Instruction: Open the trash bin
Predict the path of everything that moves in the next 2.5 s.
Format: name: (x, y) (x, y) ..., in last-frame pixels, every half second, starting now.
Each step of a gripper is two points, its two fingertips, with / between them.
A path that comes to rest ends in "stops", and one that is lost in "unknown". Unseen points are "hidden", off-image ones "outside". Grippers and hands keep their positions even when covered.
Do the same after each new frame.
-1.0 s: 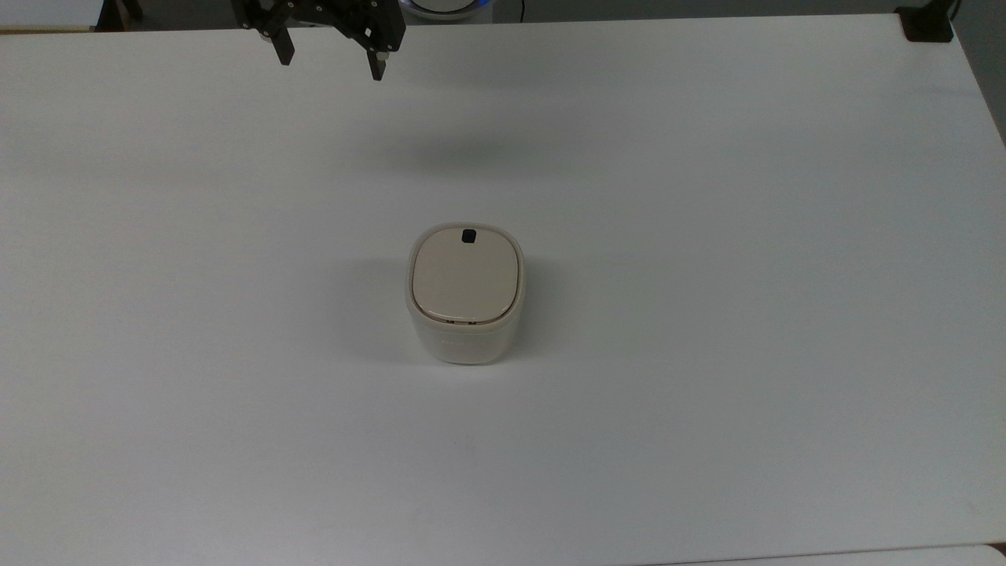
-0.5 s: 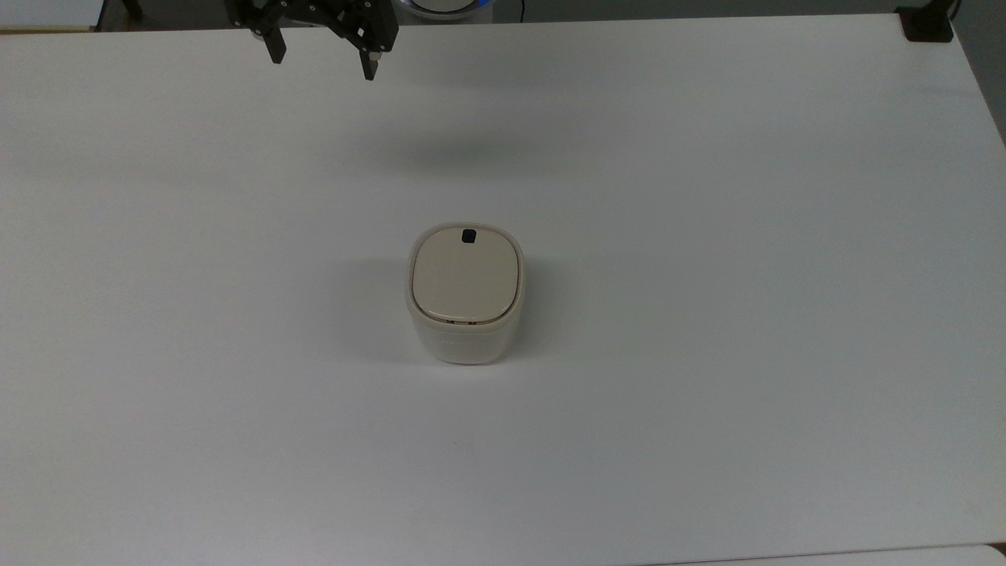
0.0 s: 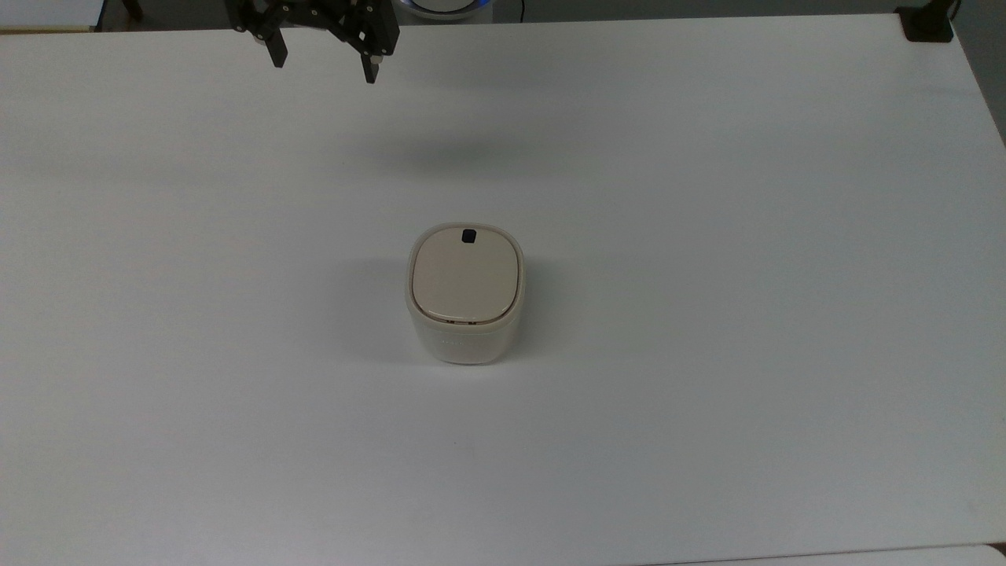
black robot gripper: (280, 66)/(371, 82) (330, 136)/(372, 143) (439, 225)/(446, 225) (469, 263)/(476, 263) (457, 240)/(469, 240) (410, 156)/(437, 159)

